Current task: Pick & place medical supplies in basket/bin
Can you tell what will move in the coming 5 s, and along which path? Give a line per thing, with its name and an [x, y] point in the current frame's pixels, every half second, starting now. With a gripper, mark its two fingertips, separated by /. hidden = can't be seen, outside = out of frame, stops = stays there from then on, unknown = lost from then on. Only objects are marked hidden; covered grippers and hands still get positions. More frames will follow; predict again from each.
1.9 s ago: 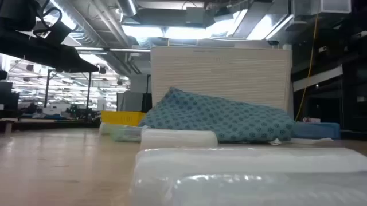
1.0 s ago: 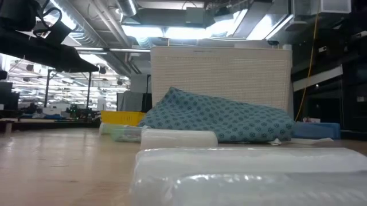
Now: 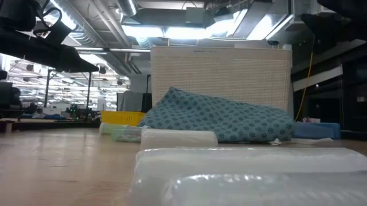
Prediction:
left gripper: [99, 69]/[96, 69] [99, 66]/[97, 66] [96, 50]/[95, 45] [65, 23]/[59, 3] [72, 30]/[65, 10] [103, 14]/[109, 0] [148, 17]/[146, 2] [168, 47]/[173, 19] [183, 86]/[197, 66] [178, 107]/[192, 95] [171, 127]/[186, 124]
right gripper: [301, 17]/[317, 1] [298, 19]/[310, 2] [297, 20]/[309, 2] [295, 23]/[305, 5] [295, 23]/[304, 6] [293, 30]/[299, 15] [293, 33]/[299, 18] [292, 38]/[298, 23] [292, 42]/[297, 26] [292, 45]/[297, 29] [291, 47]/[297, 32]

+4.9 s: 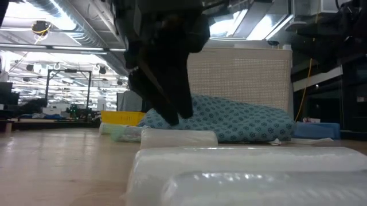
white plastic-wrapped gauze roll: [179, 142] [179, 142] [176, 141] [193, 53] hidden hidden hidden hidden hidden hidden hidden
left gripper: [174, 124]/[188, 117] [156, 140]/[177, 150] [157, 141]/[174, 150] [179, 49]/[193, 53] outside outside outside outside [143, 24]/[150, 0] [194, 81]/[226, 31] [236, 123]/[313, 65]
right gripper: [291, 47]/[297, 31] [291, 49]/[297, 34] [291, 49]/[297, 34] [291, 50]/[296, 35] [291, 52]/[296, 38] [291, 53]/[296, 38] stops

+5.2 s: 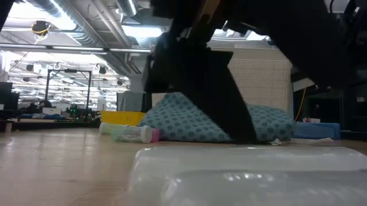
white plastic-wrapped gauze roll: [248, 175] [229, 174] [211, 174] [190, 68] hidden hidden hidden hidden hidden hidden hidden
left gripper: [248, 145]/[347, 87] [229, 159]/[309, 139] [209, 172]/[271, 192] [200, 69]/[245, 87] outside outside outside outside outside outside outside

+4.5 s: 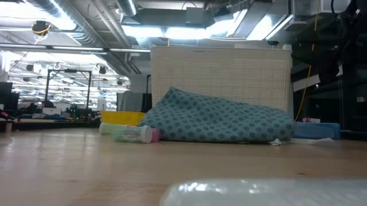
white plastic-wrapped gauze roll: [268, 196] [268, 196] [268, 196] [268, 196] [268, 196] [268, 196] [268, 196] [261, 189] [247, 191] [267, 40] hidden
left gripper: outside outside outside outside [280, 20]/[318, 0] [318, 26]/[366, 0] [276, 118]/[366, 40] [261, 189]/[366, 172] [252, 192]/[358, 205] [264, 40]/[343, 57] outside

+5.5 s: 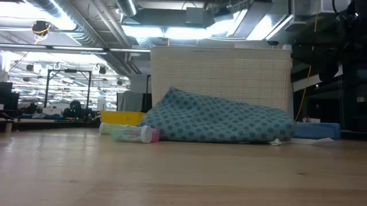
left gripper: outside outside outside outside outside outside outside outside [91, 10]/[94, 9] [92, 35]/[96, 35] [94, 77]/[100, 77]
right gripper: [291, 55]/[296, 41] [291, 56]/[296, 41] [291, 56]/[296, 41] [291, 57]/[296, 41] [291, 56]/[296, 39] [294, 51]/[296, 31] [298, 33]/[301, 16] [296, 22]/[301, 16] outside outside [242, 9]/[248, 8]

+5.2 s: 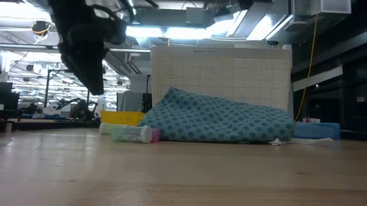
pale green pill bottle with white cap: [115, 129] [115, 129] [115, 129] [115, 129] [115, 129] [115, 129] [115, 129] [114, 130] [114, 130] [109, 120] [95, 94]
left gripper: [95, 94]/[101, 94] [104, 98]/[109, 99] [109, 101]/[113, 101] [111, 103]/[115, 103] [103, 102]/[111, 103] [100, 104]/[111, 103] [105, 106]/[114, 105] [106, 115]/[112, 116] [107, 126]/[109, 128] [102, 122]/[102, 125] [90, 97]/[91, 99]

